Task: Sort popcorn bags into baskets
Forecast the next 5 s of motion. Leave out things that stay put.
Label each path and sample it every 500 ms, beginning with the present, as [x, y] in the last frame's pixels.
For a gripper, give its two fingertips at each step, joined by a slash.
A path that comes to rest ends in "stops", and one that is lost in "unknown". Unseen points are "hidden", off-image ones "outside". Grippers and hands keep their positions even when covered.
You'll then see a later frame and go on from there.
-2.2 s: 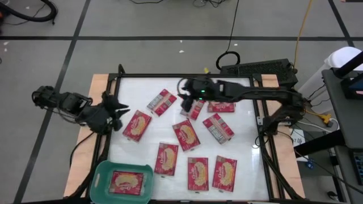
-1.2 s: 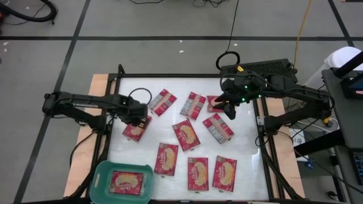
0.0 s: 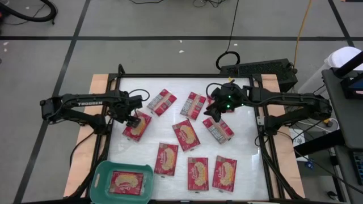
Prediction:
red popcorn bag: [137, 126] [137, 126] [137, 127] [141, 125] [148, 121] [163, 100] [169, 71] [176, 67] [180, 66] [181, 70] [178, 84]
robot's left gripper: [122, 123]/[129, 126] [122, 124]/[132, 128] [124, 127]/[133, 130] [130, 128]/[132, 129] [140, 122]/[140, 122] [156, 103]/[156, 103] [168, 79]/[168, 79] [177, 76]/[177, 75] [182, 76]/[182, 76] [173, 79]/[175, 77] [144, 91]/[147, 91]
robot's right gripper: [204, 113]/[206, 109] [204, 113]/[206, 109] [204, 115]/[206, 111] [204, 115]/[206, 110] [204, 110]/[207, 106] [195, 97]/[198, 95] [192, 83]/[194, 79] [189, 83]/[191, 79] [187, 74]/[188, 73] [189, 72]/[189, 72] [186, 90]/[186, 90]

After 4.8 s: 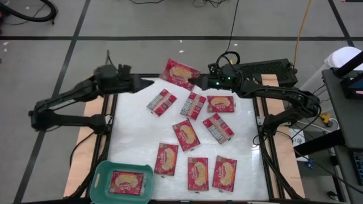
red popcorn bag: [180, 75] [175, 99] [174, 111] [175, 123] [173, 125] [169, 121] [159, 128] [155, 127] [147, 135] [134, 152] [126, 169]
robot's left gripper: [151, 84]/[154, 82] [142, 99]/[144, 101] [144, 101]/[145, 101] [145, 104]/[146, 104] [145, 110]/[146, 110] [143, 117]/[143, 118] [145, 120]/[146, 121] [145, 126]/[145, 126] [134, 133]/[134, 133] [122, 152]/[122, 152] [116, 167]/[116, 167]
robot's right gripper: [188, 80]/[188, 80] [184, 102]/[184, 102] [183, 114]/[183, 114] [184, 123]/[184, 123] [183, 128]/[183, 128] [180, 125]/[181, 125] [167, 132]/[167, 132] [165, 130]/[165, 130] [166, 135]/[167, 135] [166, 140]/[168, 140] [167, 138]/[169, 138]

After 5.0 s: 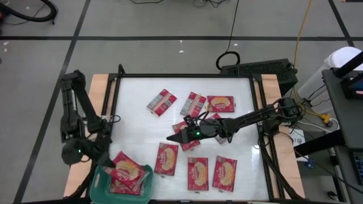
red popcorn bag: [125, 171] [125, 176] [131, 181] stops
red popcorn bag: [218, 129] [218, 129] [218, 129] [218, 129] [218, 129] [218, 129] [218, 128] [217, 128] [217, 128] [214, 129] [204, 130]
robot's left gripper: [116, 167]/[116, 167] [117, 176]/[117, 176] [106, 180]/[109, 182] [114, 162]/[114, 164] [125, 143]/[125, 145] [132, 135]/[133, 136] [142, 131]/[143, 132] [148, 127]/[149, 127] [150, 125]/[152, 125] [151, 125]/[153, 125] [153, 121]/[155, 122]
robot's right gripper: [167, 138]/[169, 138] [166, 137]/[169, 136] [166, 136]/[168, 136] [182, 127]/[187, 128] [208, 131]/[215, 131] [217, 134]/[226, 133] [224, 136]/[233, 135] [224, 131]/[232, 129] [224, 132]/[231, 128] [223, 133]/[226, 132] [212, 134]/[213, 134]

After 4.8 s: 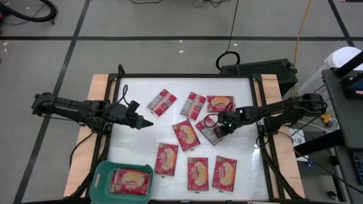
red popcorn bag: [211, 130] [197, 129] [193, 125] [190, 124] [188, 132] [187, 137] [186, 133] [185, 132] [183, 129] [171, 118] [161, 109]
robot's left gripper: [151, 123]/[153, 124] [155, 118]/[156, 120] [157, 113]/[158, 120] [159, 106]/[157, 115] [171, 111]/[168, 122] [176, 118]/[173, 125] [171, 120]/[167, 129] [177, 121]/[174, 128] [175, 123]/[175, 124] [160, 118]/[160, 119] [151, 105]/[151, 105]
robot's right gripper: [219, 134]/[220, 134] [206, 135]/[206, 135] [199, 132]/[199, 132] [197, 131]/[197, 131] [195, 143]/[195, 143] [194, 143]/[194, 143] [194, 141]/[194, 141] [193, 139]/[193, 139] [190, 133]/[190, 133] [187, 122]/[186, 124] [187, 115]/[189, 113]

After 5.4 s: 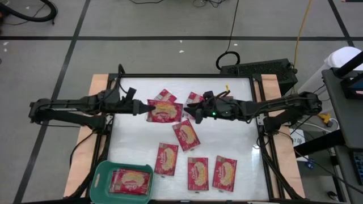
red popcorn bag: [165, 112] [170, 110] [172, 112] [171, 115] [171, 115] [171, 115] [156, 126] [141, 137] [134, 148] [131, 161] [129, 173]
robot's left gripper: [155, 108]/[156, 108] [162, 106]/[162, 106] [161, 108]/[161, 108] [152, 113]/[153, 114] [158, 113]/[157, 116] [164, 114]/[163, 114] [160, 117]/[160, 117] [136, 130]/[136, 130] [125, 151]/[125, 151] [122, 167]/[122, 167] [123, 175]/[123, 175]
robot's right gripper: [183, 109]/[187, 106] [177, 114]/[178, 111] [177, 113]/[177, 113] [177, 118]/[177, 118] [177, 117]/[177, 117] [177, 118]/[177, 118] [177, 119]/[178, 118] [177, 126]/[179, 124] [177, 127]/[179, 125] [178, 131]/[179, 129] [178, 131]/[179, 129]

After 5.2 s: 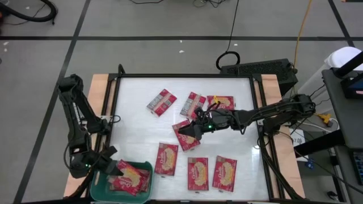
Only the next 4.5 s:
robot's left gripper: [123, 175]/[123, 175] [120, 176]/[122, 176] [114, 172]/[115, 172] [123, 158]/[123, 158] [136, 138]/[136, 138] [144, 122]/[144, 122] [155, 121]/[156, 120] [166, 124]/[166, 123] stops
robot's right gripper: [178, 131]/[179, 129] [178, 131]/[179, 129] [178, 131]/[179, 129] [178, 125]/[180, 124] [194, 106]/[197, 105] [212, 95]/[216, 94] [226, 91]/[232, 90] [227, 95]/[233, 94] [228, 101]/[234, 99] [226, 100]/[232, 99]

